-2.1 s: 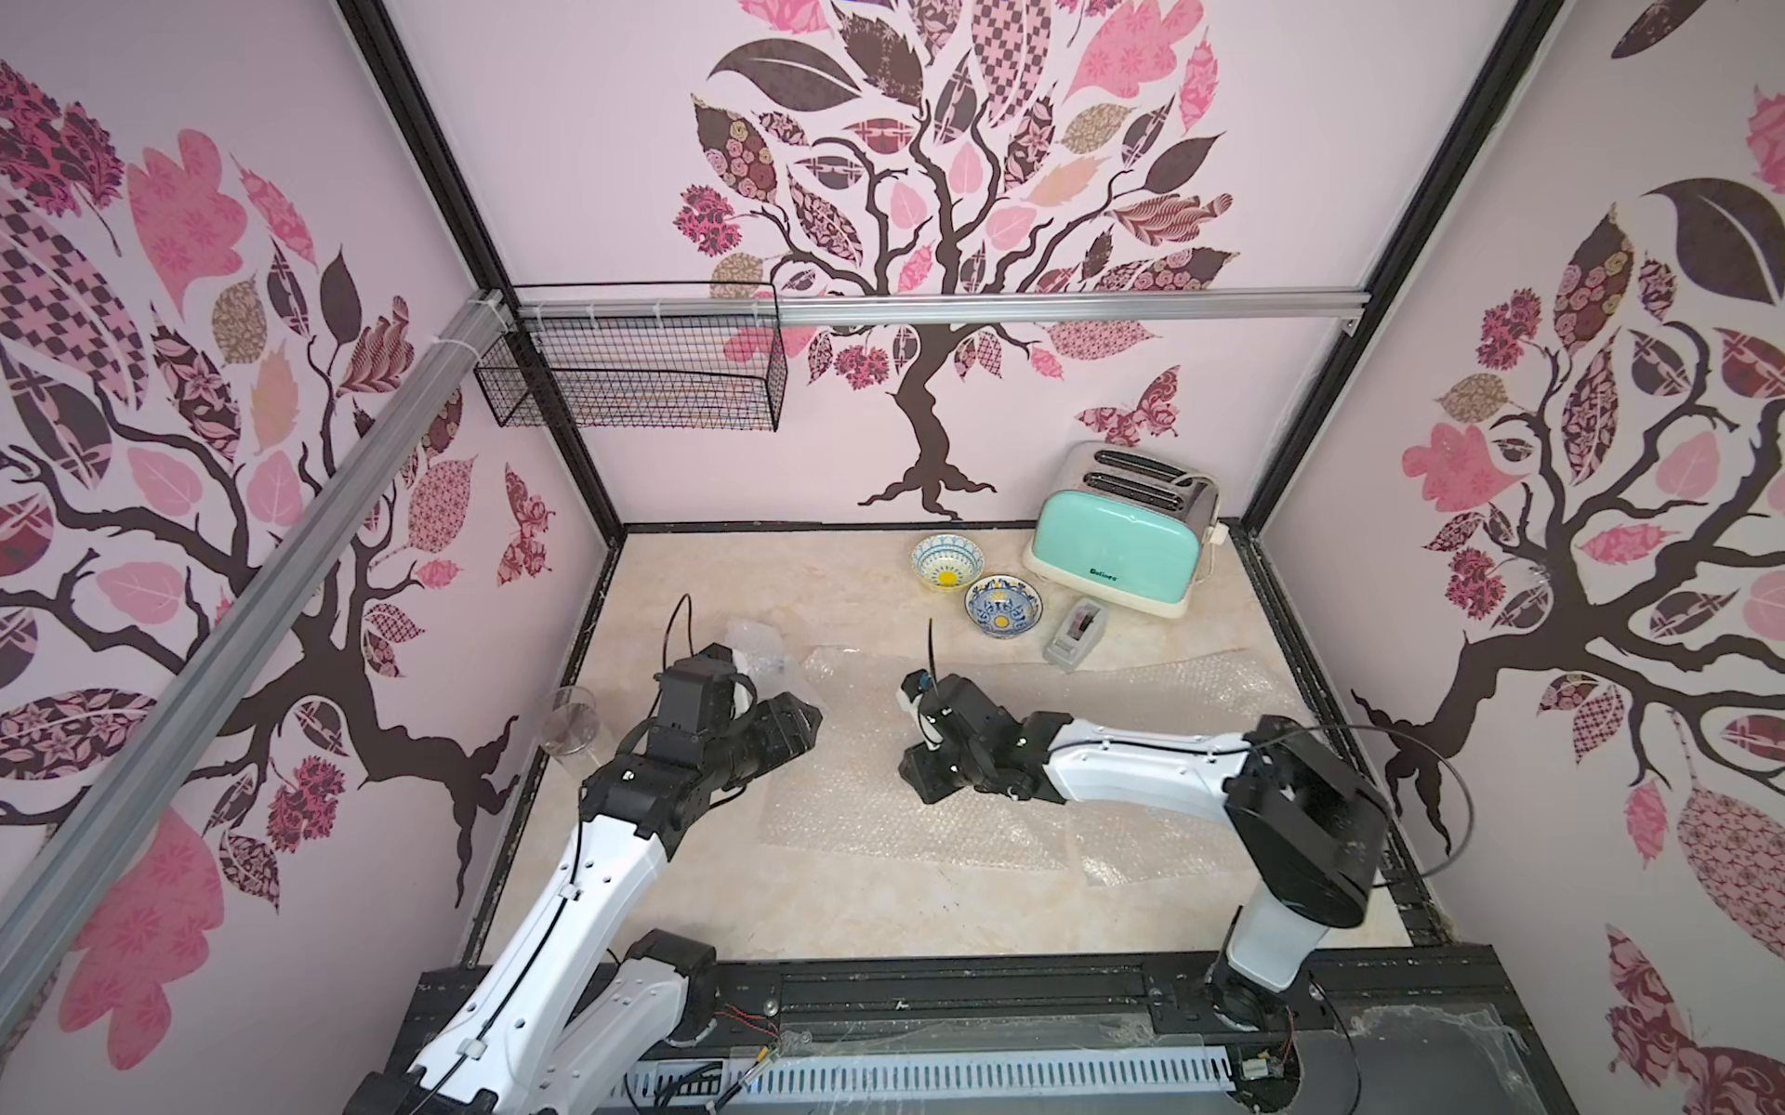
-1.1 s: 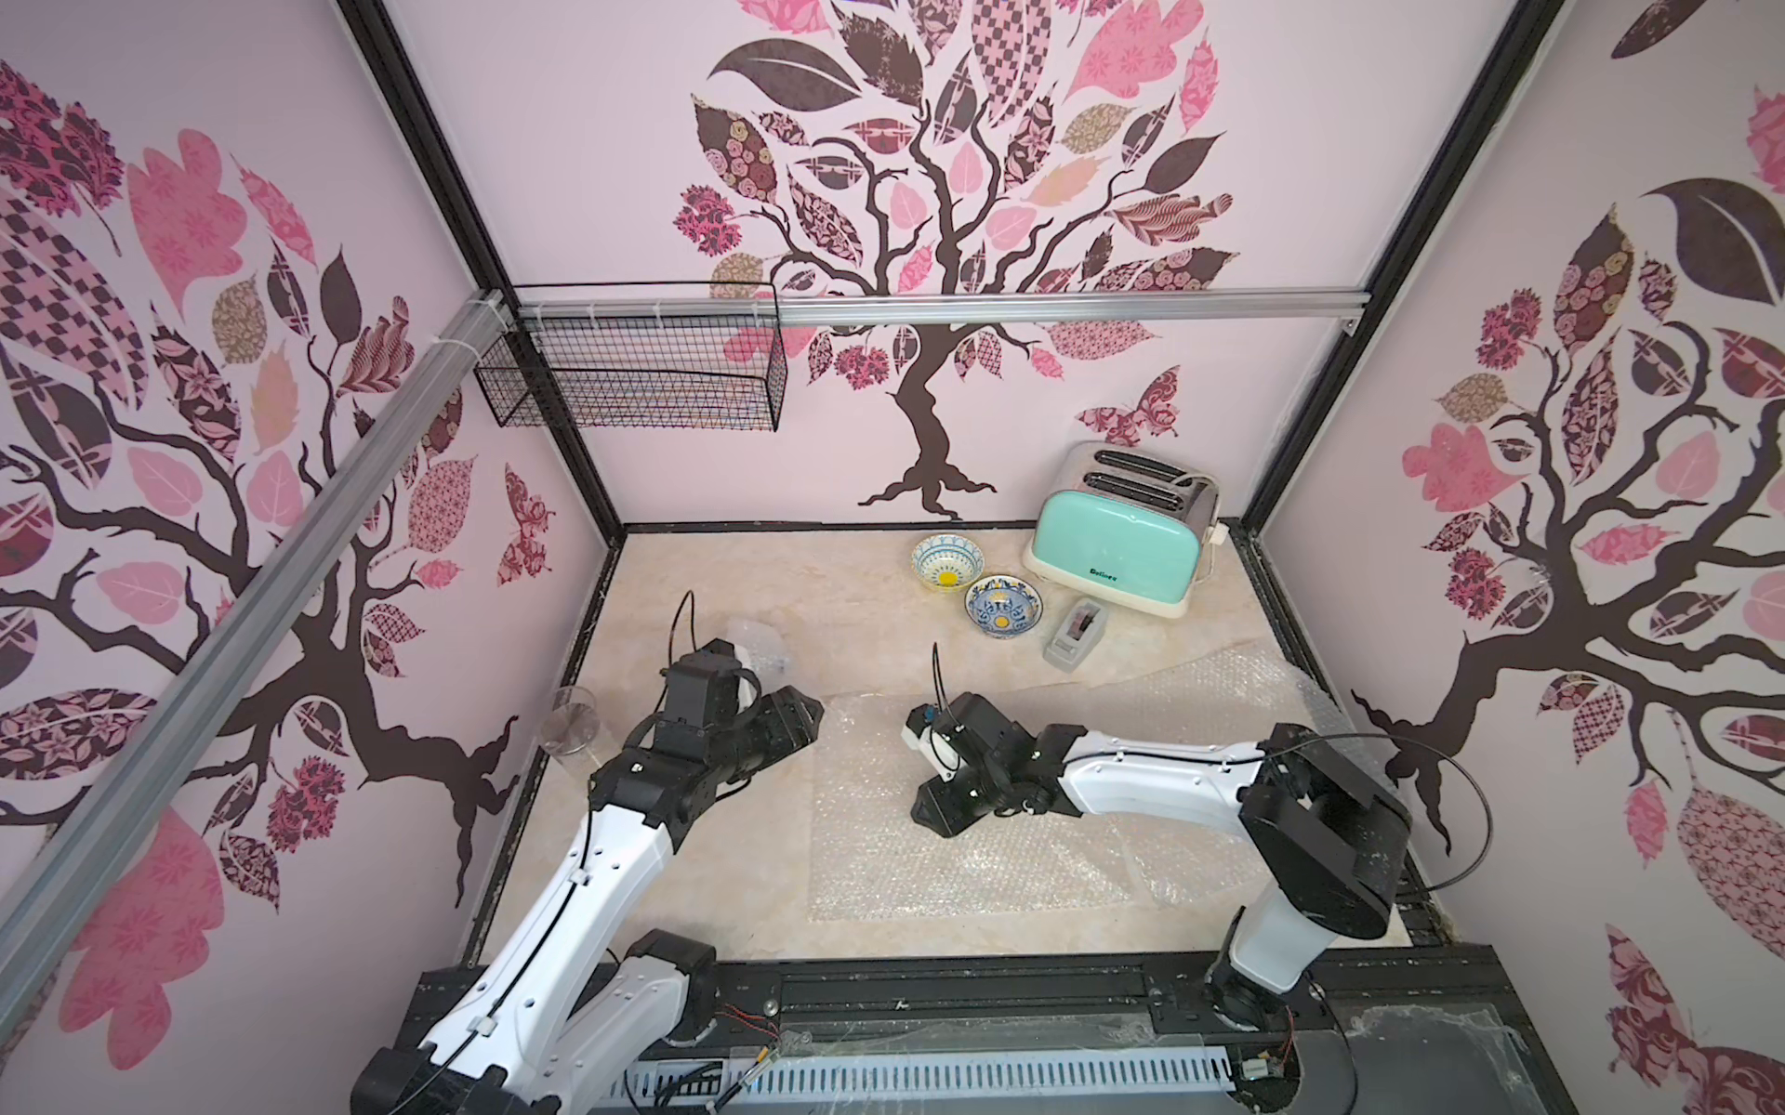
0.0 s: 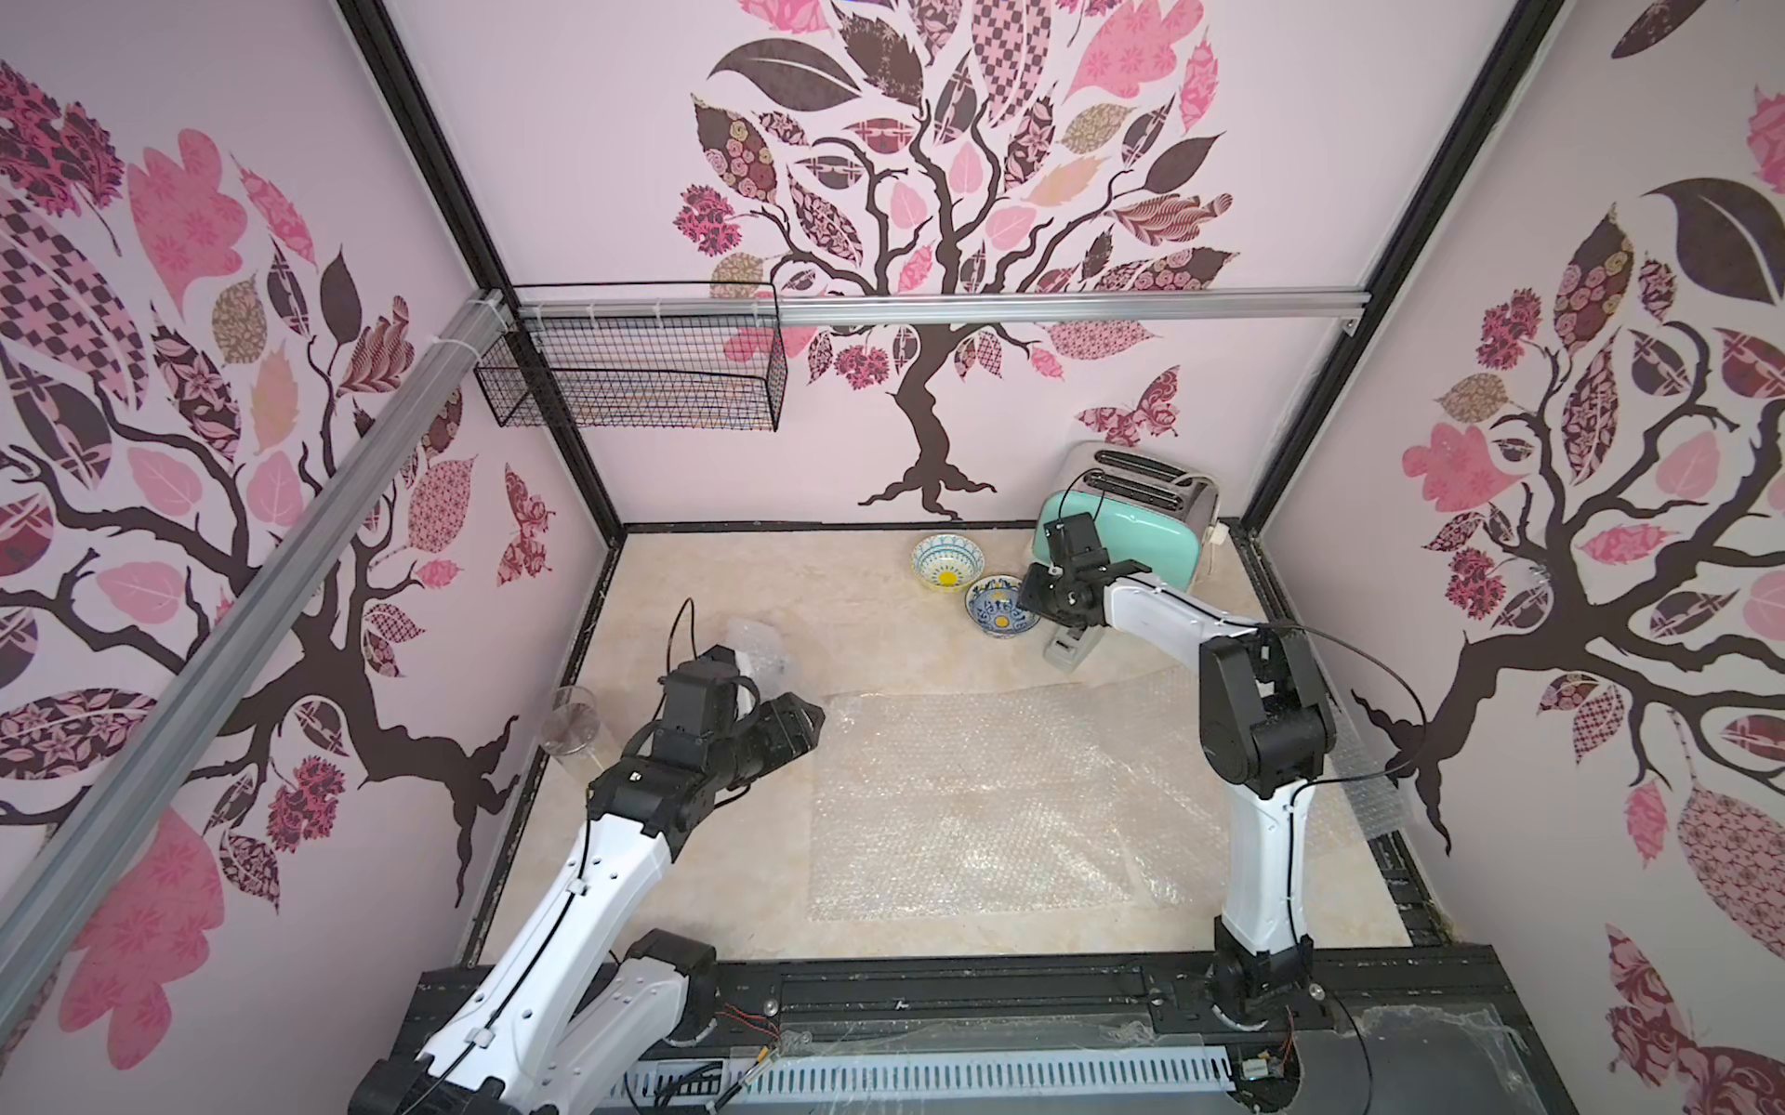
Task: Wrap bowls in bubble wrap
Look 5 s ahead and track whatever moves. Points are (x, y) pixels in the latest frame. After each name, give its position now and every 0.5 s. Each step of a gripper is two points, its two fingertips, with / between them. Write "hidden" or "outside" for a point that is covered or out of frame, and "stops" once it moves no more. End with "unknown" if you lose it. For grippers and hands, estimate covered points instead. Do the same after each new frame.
blue patterned bowl: (1001, 605) (998, 605) (985, 635) (959, 710) (948, 772) stops
robot's left gripper: (782, 737)/(822, 715) (782, 738)/(823, 716) (783, 739)/(823, 716) (776, 758)/(816, 733) (767, 763)/(808, 738) (776, 785)/(815, 758) (787, 832)/(831, 806) (792, 900)/(830, 878) (827, 881)/(829, 880) (900, 786)/(902, 785) (947, 753)/(949, 753)
robot's right gripper: (1022, 591)/(1046, 602) (1021, 608)/(1039, 615) (1027, 616)/(1031, 618) (1002, 685)/(1007, 686) (975, 765)/(980, 765) (972, 774)/(984, 773) (977, 724)/(1012, 719) (997, 725)/(1034, 719) (998, 724)/(1035, 718) (995, 728)/(1030, 722) (990, 759)/(1029, 741)

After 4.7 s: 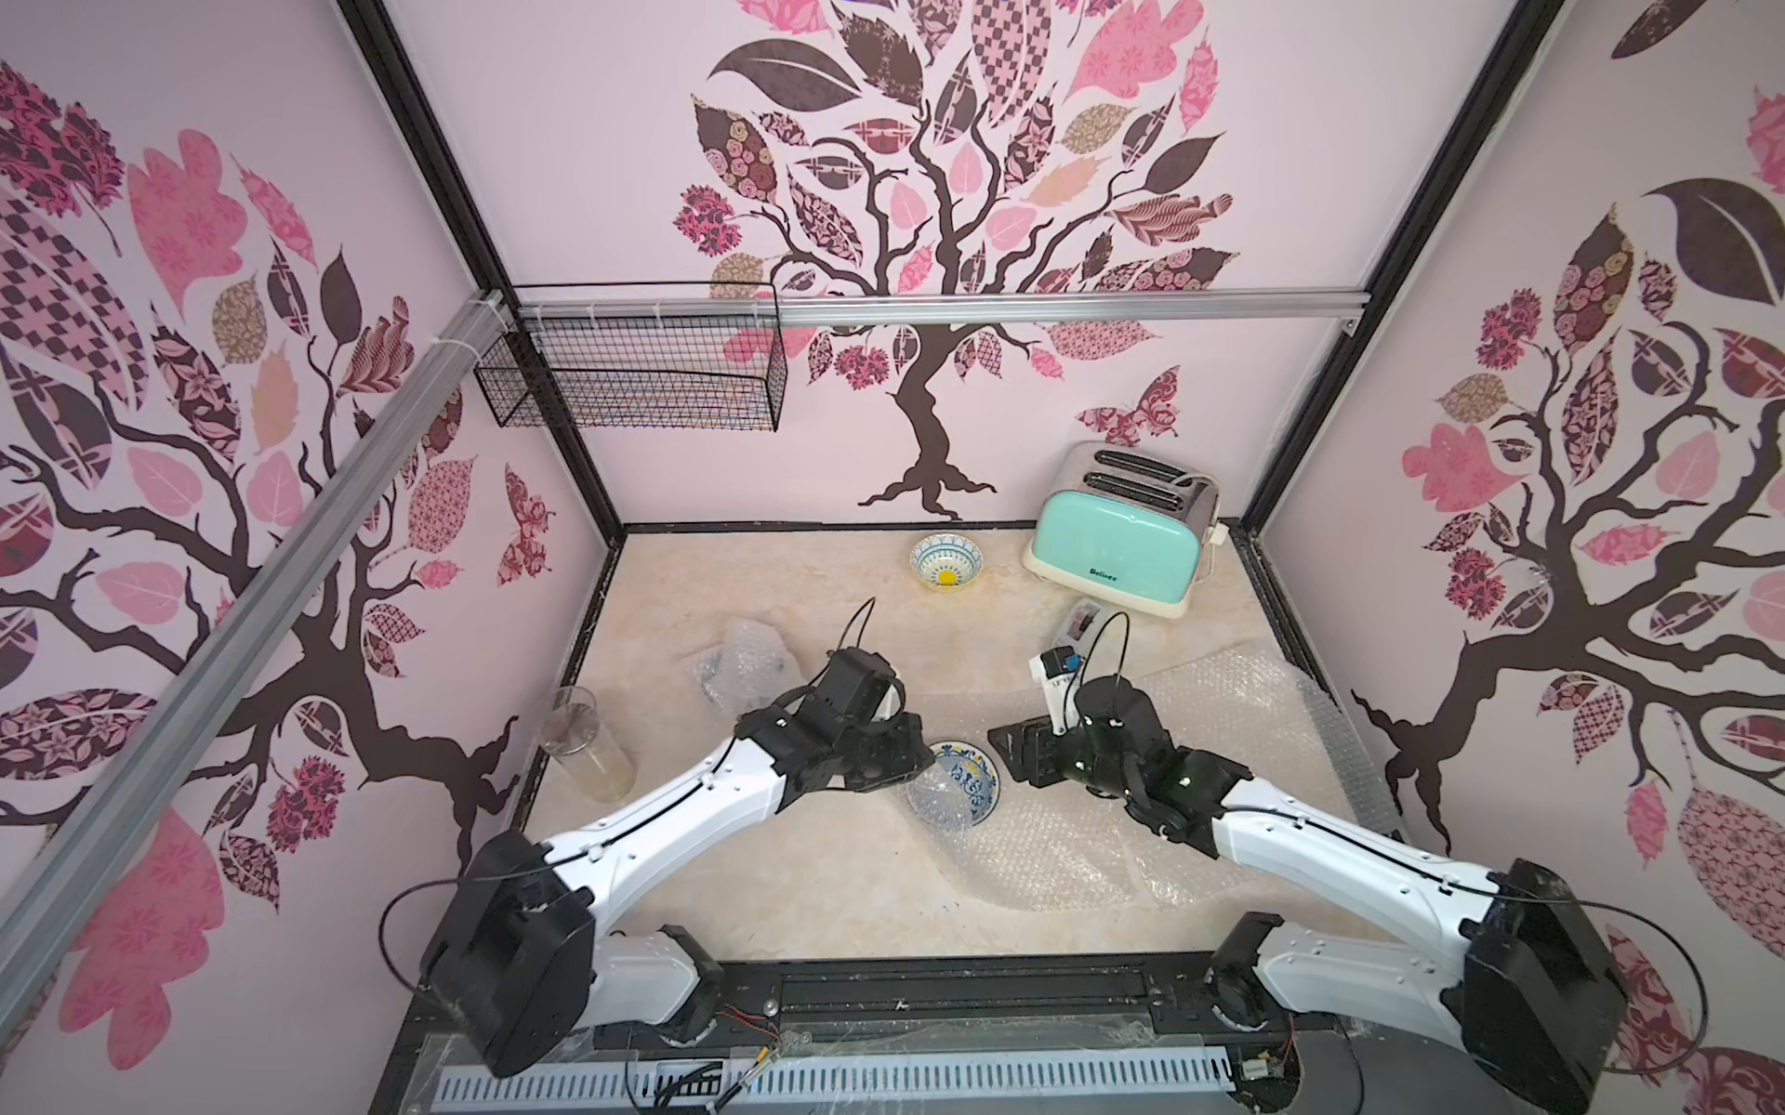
robot's left gripper: (930, 760)/(931, 759) (953, 751)/(954, 750) (966, 746)/(967, 746) (944, 740)/(974, 734) (844, 765)/(886, 744) (846, 755)/(880, 730) (882, 709)/(885, 708) (902, 711)/(904, 711) (944, 756)/(946, 756) (961, 788)/(963, 789) (966, 791)/(968, 792)
robot's right gripper: (988, 736)/(1022, 727) (981, 773)/(1024, 753) (959, 792)/(1000, 773) (960, 777)/(990, 767) (965, 780)/(988, 772) (966, 781)/(988, 773) (968, 780)/(985, 775) (969, 782)/(984, 777) (967, 780)/(981, 776) (972, 775)/(995, 770) (977, 723)/(1019, 716)

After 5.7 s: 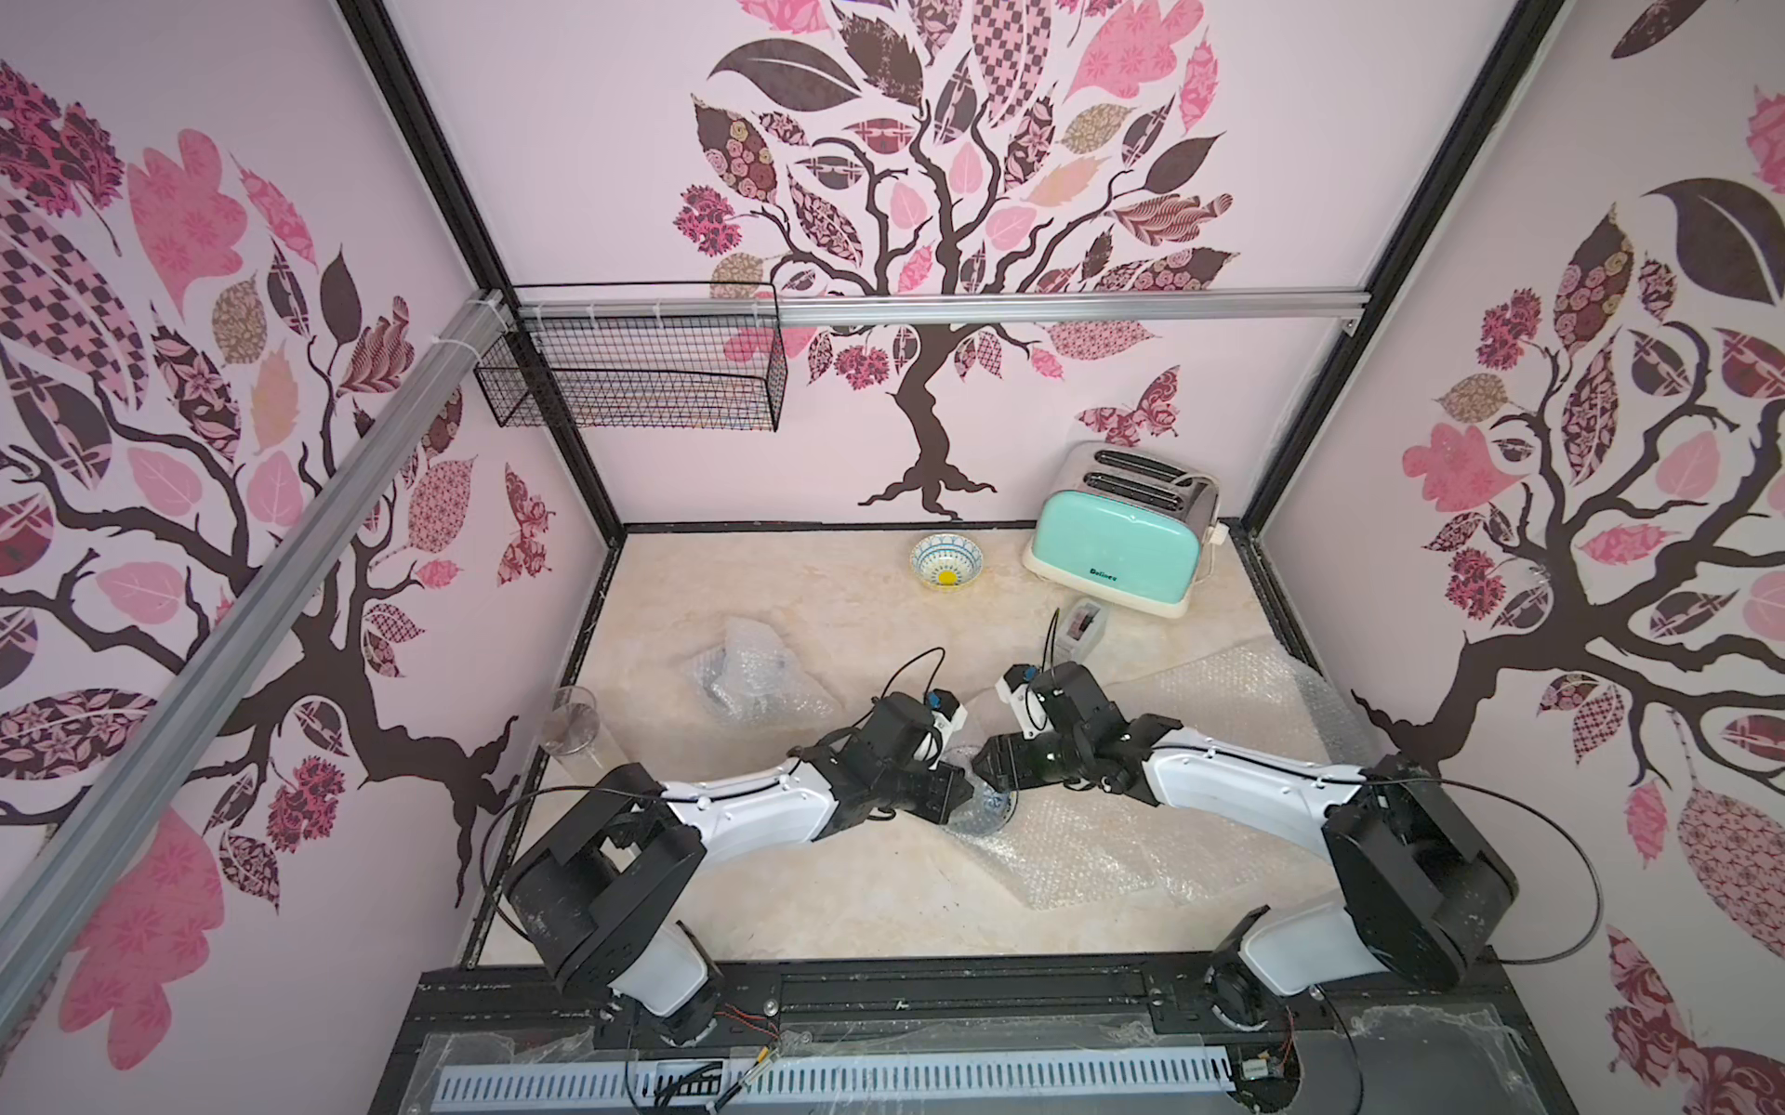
blue patterned bowl: (973, 794) (973, 794) (973, 794) (973, 794) (961, 789) (934, 783) (918, 789) stops
bubble wrap sheet: (1038, 794) (1038, 794) (1038, 794) (1038, 794) (1026, 794) (1001, 795) (984, 797) (980, 799) (973, 806) (973, 828) (971, 828)
robot's left gripper: (967, 792)/(969, 793) (950, 778)/(973, 786) (898, 801)/(948, 795) (922, 806)/(969, 788) (939, 799)/(966, 792) (883, 792)/(904, 787) stops
robot's right gripper: (971, 769)/(1004, 764) (979, 784)/(1006, 779) (979, 782)/(1005, 777) (979, 784)/(1005, 779) (981, 780)/(1010, 774) (1003, 731)/(1041, 728) (1020, 713)/(1057, 718) (1010, 710)/(1021, 712) (954, 738)/(955, 738) (919, 825)/(921, 825) (911, 833)/(916, 828)

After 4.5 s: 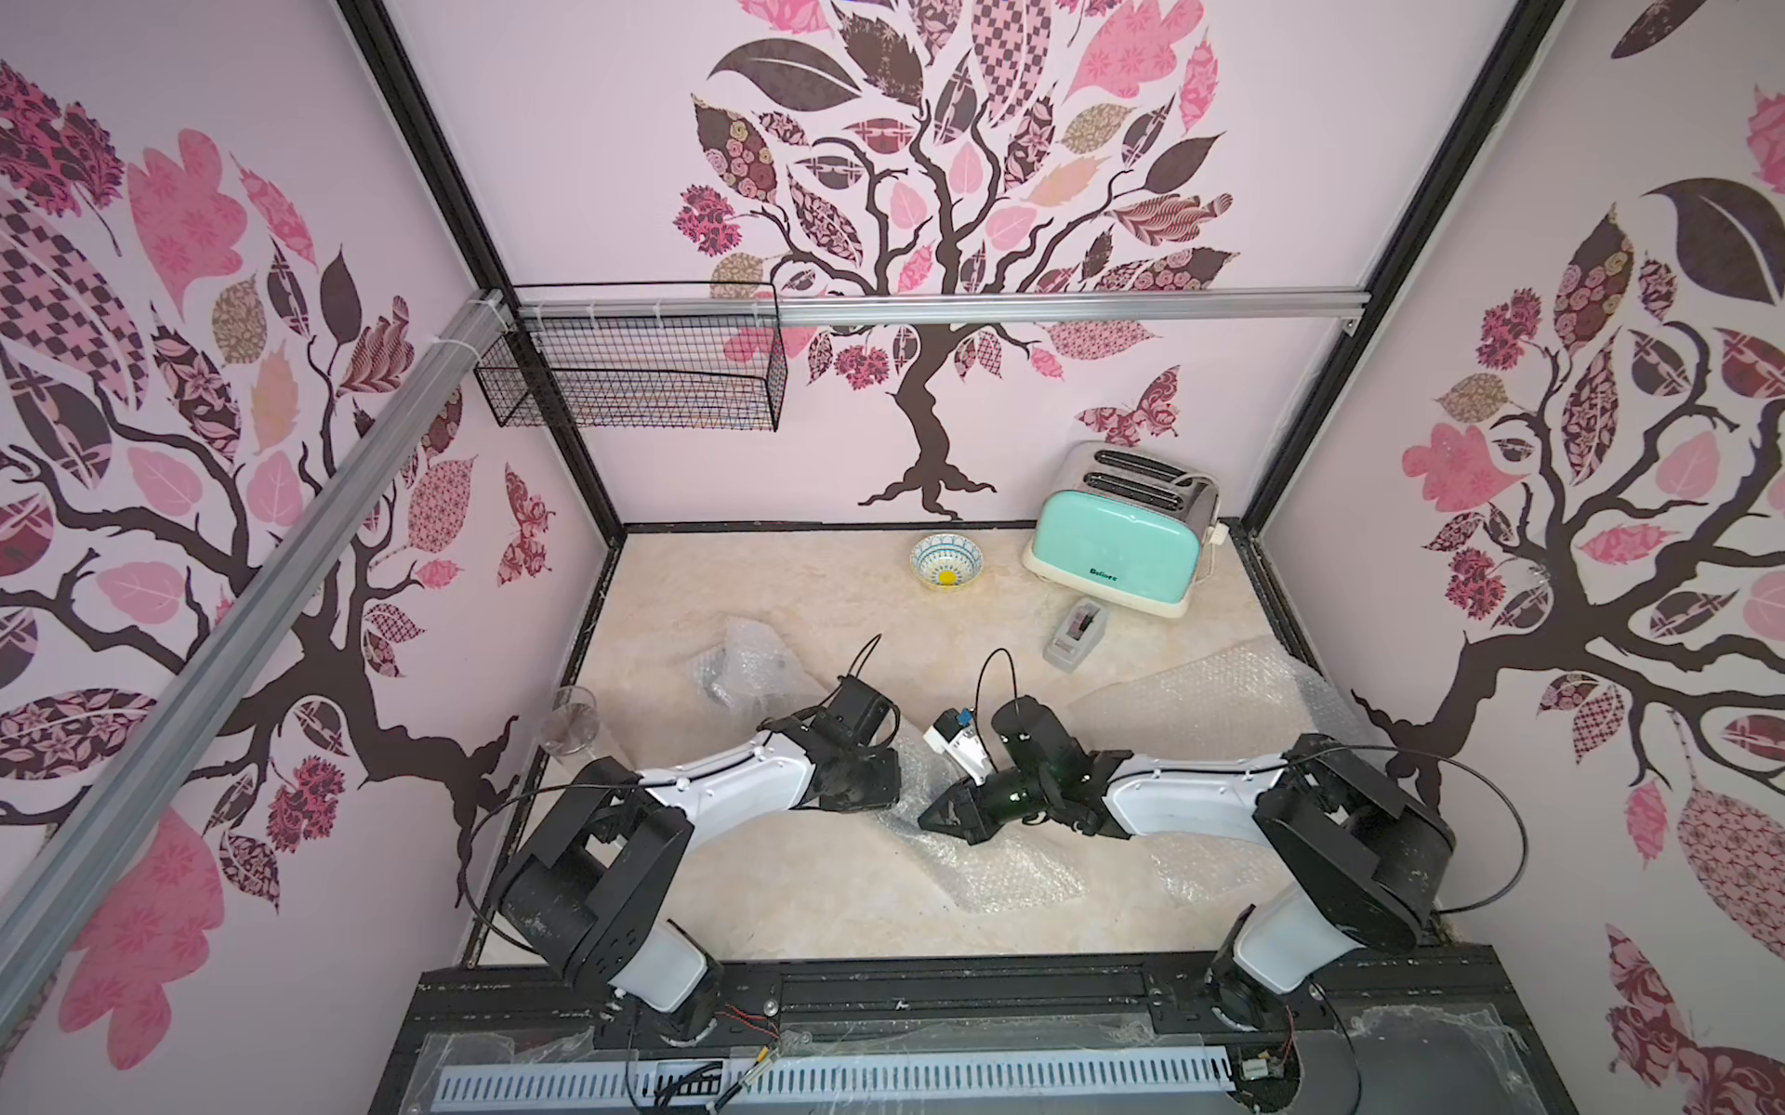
bubble wrap sheet: (973, 828) (971, 828) (969, 828) (968, 828) (968, 828) (966, 828) (964, 828) (961, 828) (957, 827) (947, 831) (934, 841)
robot's left gripper: (880, 796)/(897, 794) (881, 796)/(897, 794) (883, 795)/(897, 793) (884, 795)/(899, 793) (886, 794)/(900, 793) (878, 797)/(905, 793) (848, 774)/(894, 761) (866, 804)/(915, 794) (834, 811)/(887, 801) (857, 820)/(885, 812) (868, 808)/(878, 805)
robot's right gripper: (919, 825)/(921, 824) (911, 833)/(916, 828) (950, 738)/(966, 722) (941, 732)/(965, 731) (921, 777)/(946, 769) (913, 785)/(940, 772) (909, 785)/(937, 772) (909, 785)/(936, 772) (907, 784)/(934, 771) (906, 784)/(934, 771) (922, 785)/(953, 770)

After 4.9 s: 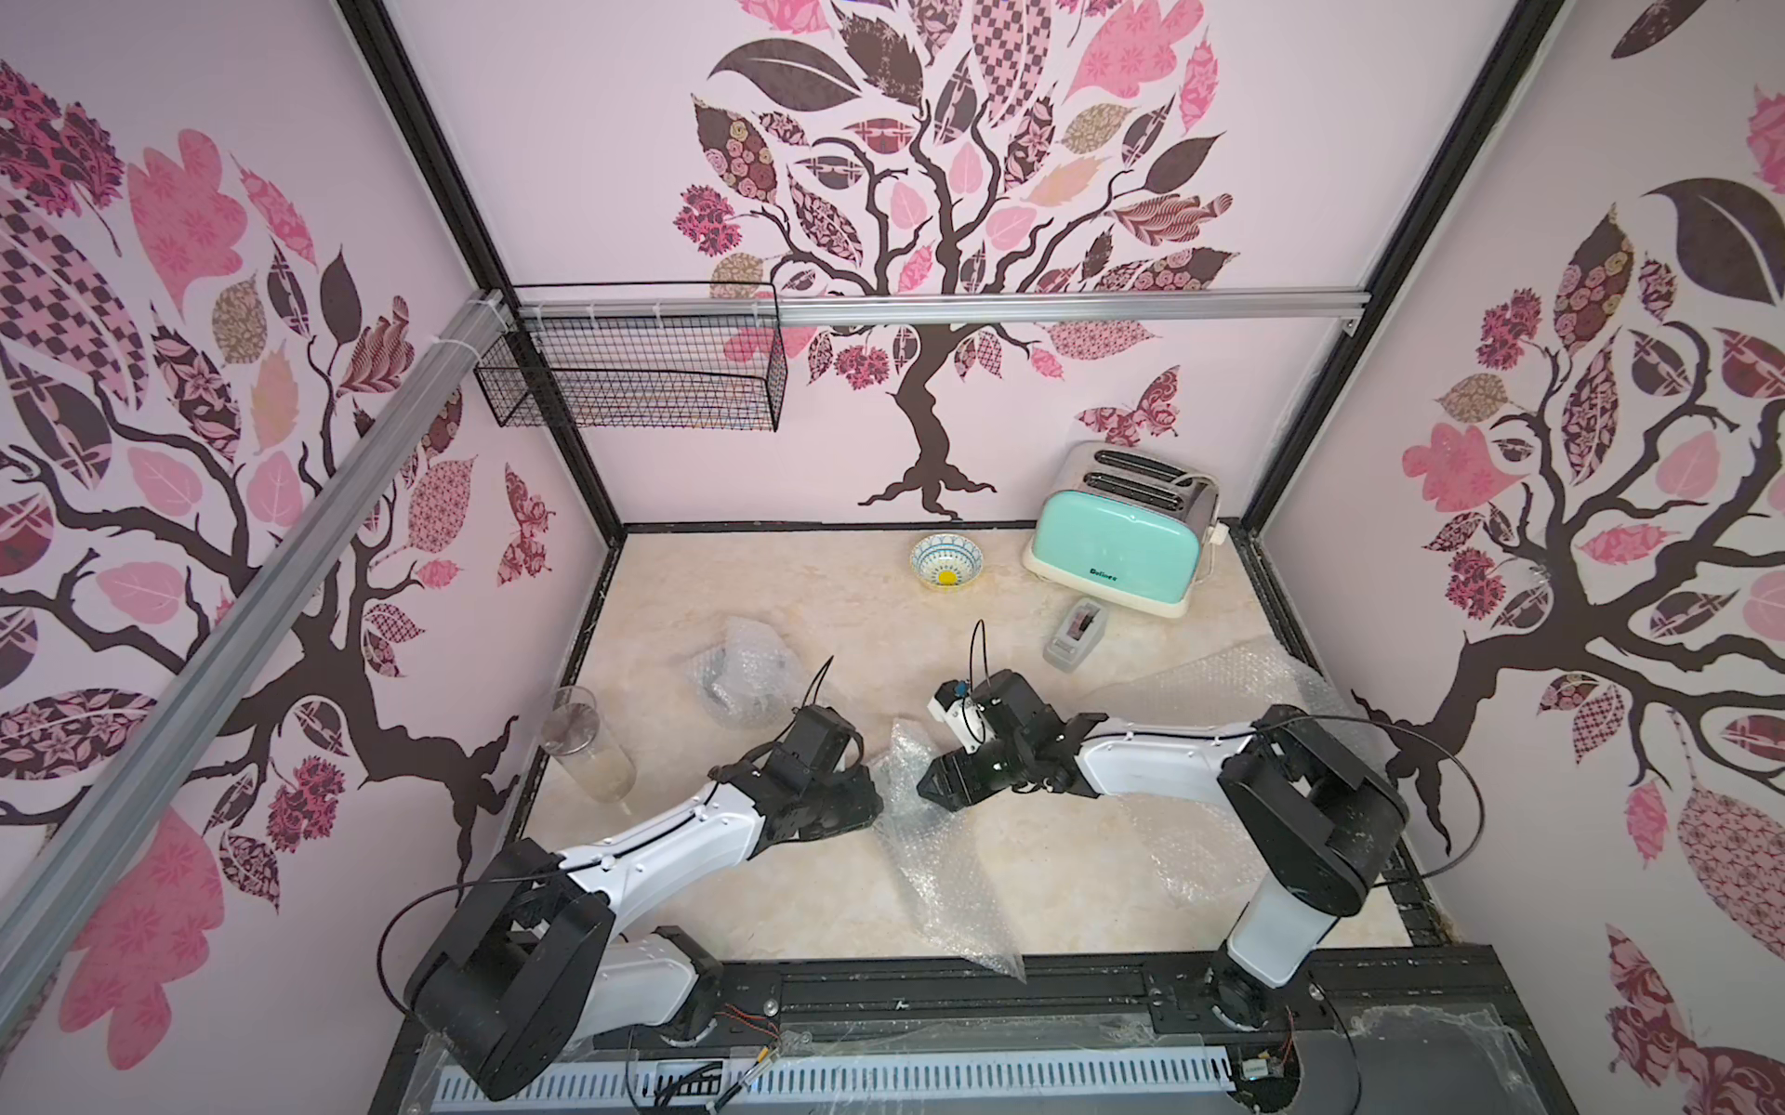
bubble wrap sheet: (934, 842) (931, 836) (929, 831) (927, 823) (922, 803) (921, 787) (915, 781) (912, 779) stops
robot's right gripper: (918, 792)/(947, 778) (974, 806)/(1006, 788) (985, 943)/(1020, 912) (982, 935)/(990, 927) (936, 772)/(938, 772) (916, 744)/(918, 744) (910, 743)/(912, 743) (911, 743)/(912, 742) (910, 744)/(912, 744) (907, 734)/(938, 722) (928, 757)/(975, 727)

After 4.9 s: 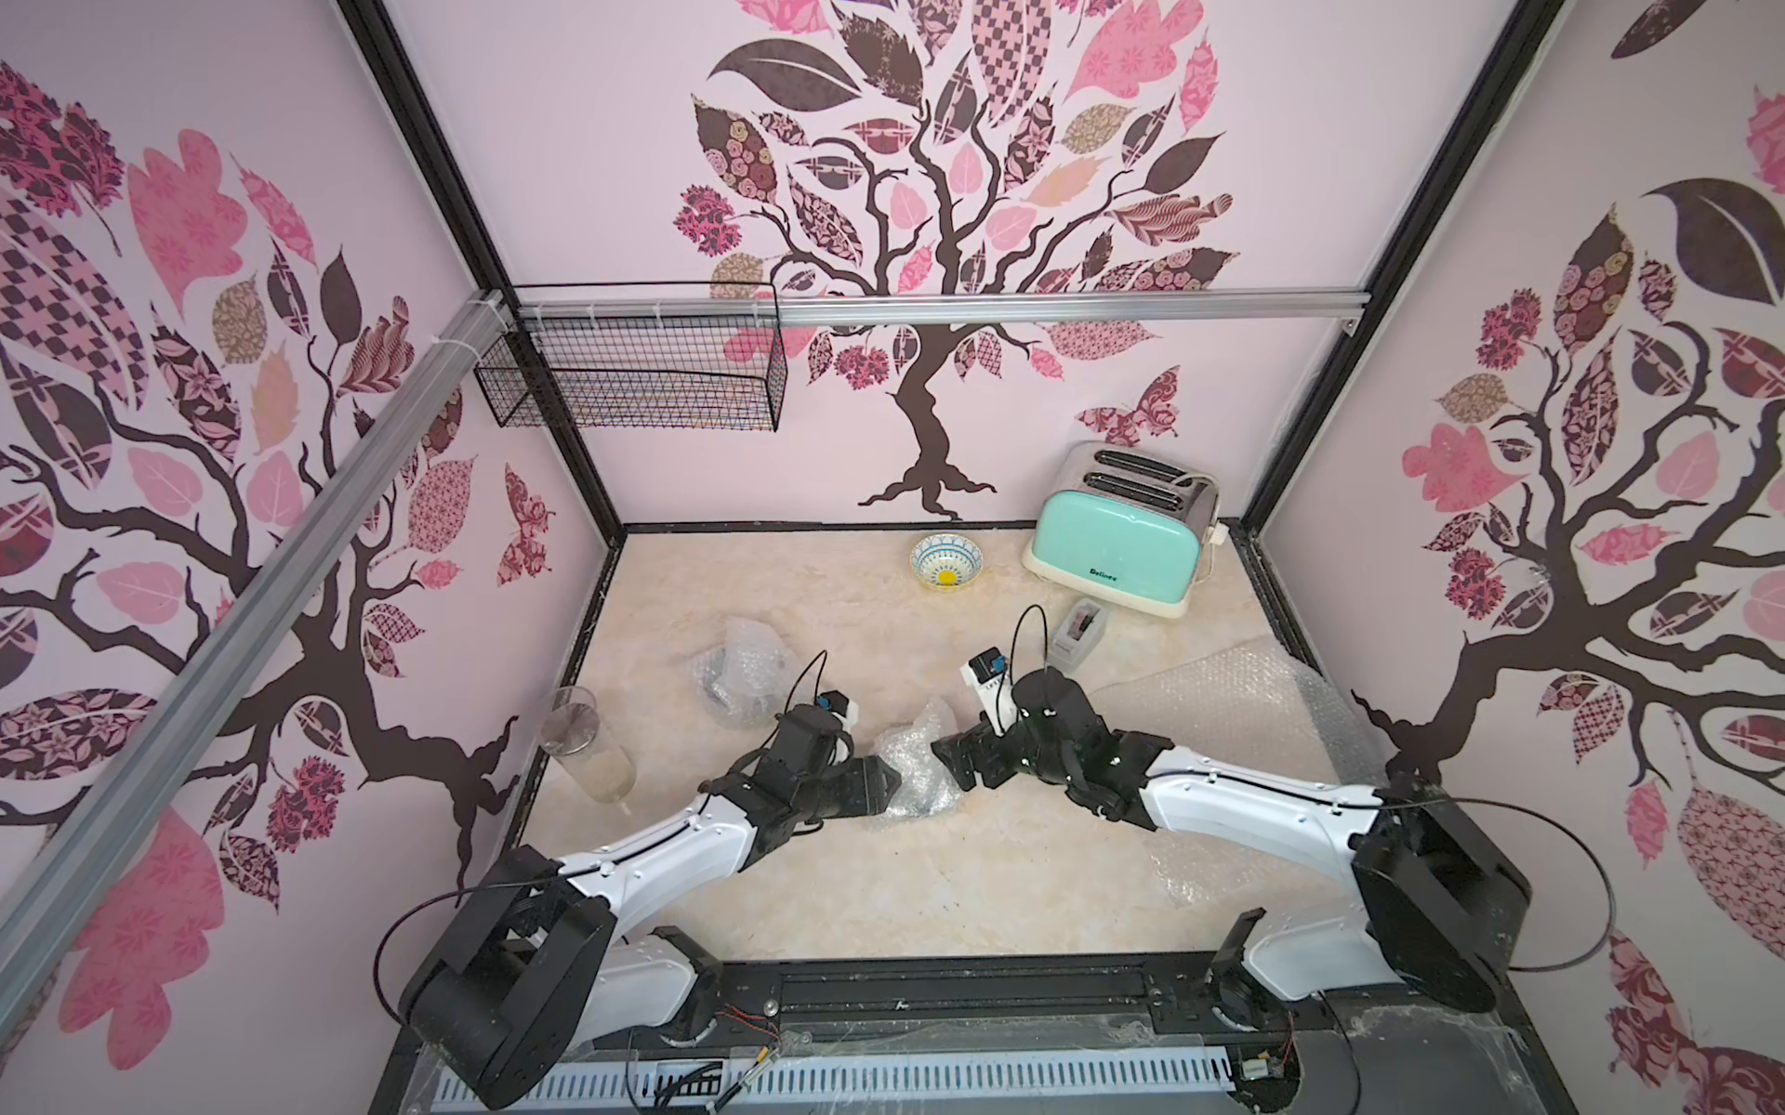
robot's left gripper: (867, 784)/(899, 781) (871, 785)/(903, 783) (837, 793)/(889, 781) (853, 828)/(902, 804) (867, 825)/(916, 797) (874, 805)/(922, 784) (870, 798)/(915, 787) (872, 787)/(920, 780) stops
robot's right gripper: (932, 747)/(980, 718) (914, 737)/(952, 721) (924, 763)/(950, 758) (929, 773)/(955, 779) (927, 782)/(952, 790) (933, 790)/(962, 798) (952, 768)/(989, 767) (956, 755)/(999, 737) (954, 774)/(1003, 751) (940, 759)/(986, 739) (952, 746)/(991, 735)

